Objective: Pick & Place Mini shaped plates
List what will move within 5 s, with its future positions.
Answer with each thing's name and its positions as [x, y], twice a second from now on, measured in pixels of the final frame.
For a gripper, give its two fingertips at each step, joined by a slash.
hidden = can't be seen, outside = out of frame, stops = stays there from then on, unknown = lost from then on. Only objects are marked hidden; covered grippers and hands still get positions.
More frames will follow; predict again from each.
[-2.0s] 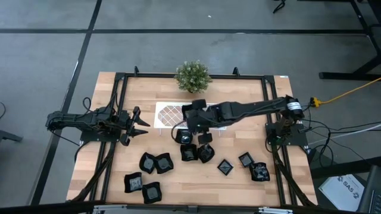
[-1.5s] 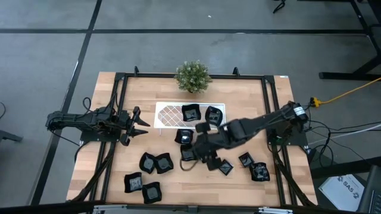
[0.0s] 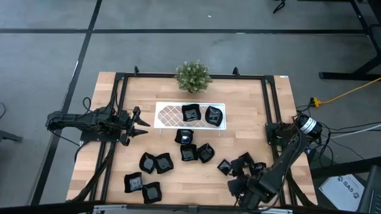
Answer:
small black square plate: [225, 167] [225, 167] [225, 167] [225, 167] [225, 167] [225, 168] [217, 169] [206, 166] [188, 149] [176, 131] [169, 113]
robot's right gripper: [230, 181]/[228, 174] [229, 176]/[227, 170] [228, 176]/[226, 169] [227, 175]/[225, 169] [227, 174]/[226, 170] [225, 175]/[225, 174] [222, 177]/[221, 177] [207, 171]/[207, 171] [189, 151]/[189, 151] [177, 133]/[177, 133] [172, 113]/[172, 113]

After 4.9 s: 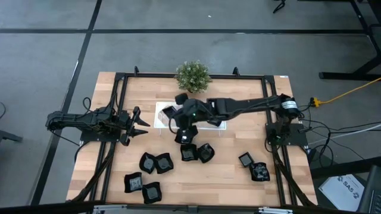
robot's right gripper: [172, 116]/[172, 116] [170, 117]/[170, 117] [169, 120]/[169, 119] [170, 122]/[169, 117] [173, 130]/[170, 121] [185, 145]/[182, 136] [200, 158]/[196, 149] [214, 163]/[211, 155] [211, 169]/[211, 160] [206, 171]/[205, 162] [207, 168]/[207, 160]

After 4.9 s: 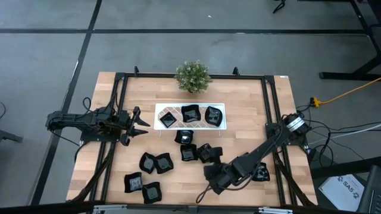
black wavy-edged plate: [205, 153] [205, 153] [205, 153] [207, 152] [206, 155] [204, 158] [207, 152] [212, 132] [217, 120] stops
robot's right gripper: [207, 170]/[206, 162] [208, 166]/[207, 160] [208, 161]/[207, 158] [207, 159]/[207, 158] [205, 163]/[205, 162] [205, 168]/[205, 167] [209, 161]/[209, 161] [212, 137]/[212, 137] [214, 126]/[214, 126] [217, 123]/[217, 123] [224, 119]/[224, 119]

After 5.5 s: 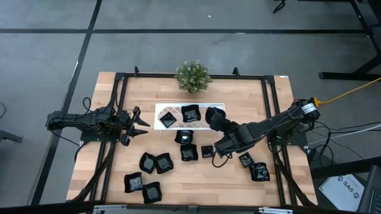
small black square plate: [207, 152] [207, 152] [207, 152] [207, 152] [207, 152] [207, 151] [207, 151] [208, 151] [206, 153] [200, 156] [191, 155]
robot's right gripper: [224, 122]/[222, 121] [222, 122]/[216, 119] [215, 136]/[213, 128] [208, 158]/[209, 149] [206, 165]/[206, 157] [207, 164]/[207, 156] [208, 159]/[208, 152] [207, 157]/[207, 155] [206, 157]/[206, 156] [202, 162]/[202, 162] [199, 163]/[199, 163]

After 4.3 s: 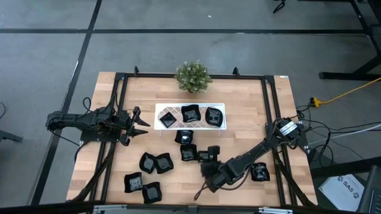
small black square plate: [204, 156] [194, 155] [185, 154] [176, 153] [170, 139] [168, 132] [168, 126] [168, 120] stops
robot's right gripper: [203, 161]/[203, 161] [201, 164]/[201, 164] [194, 162]/[194, 162] [178, 156]/[178, 156] [172, 144]/[172, 143] [174, 128]/[174, 128] [171, 127]/[171, 127] [172, 123]/[171, 122] [171, 122]/[169, 119] [171, 125]/[168, 119] [183, 149]/[181, 142]

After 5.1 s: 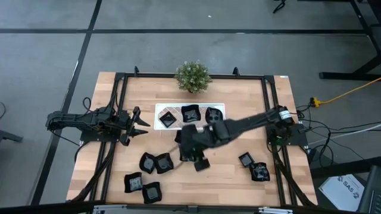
robot's right gripper: [186, 155]/[184, 148] [207, 176]/[205, 169] [217, 180]/[217, 173] [226, 182]/[227, 174] [241, 188]/[243, 181] [241, 189]/[244, 182] [249, 189]/[252, 183] [253, 183]/[257, 178] [253, 181]/[257, 176] stops

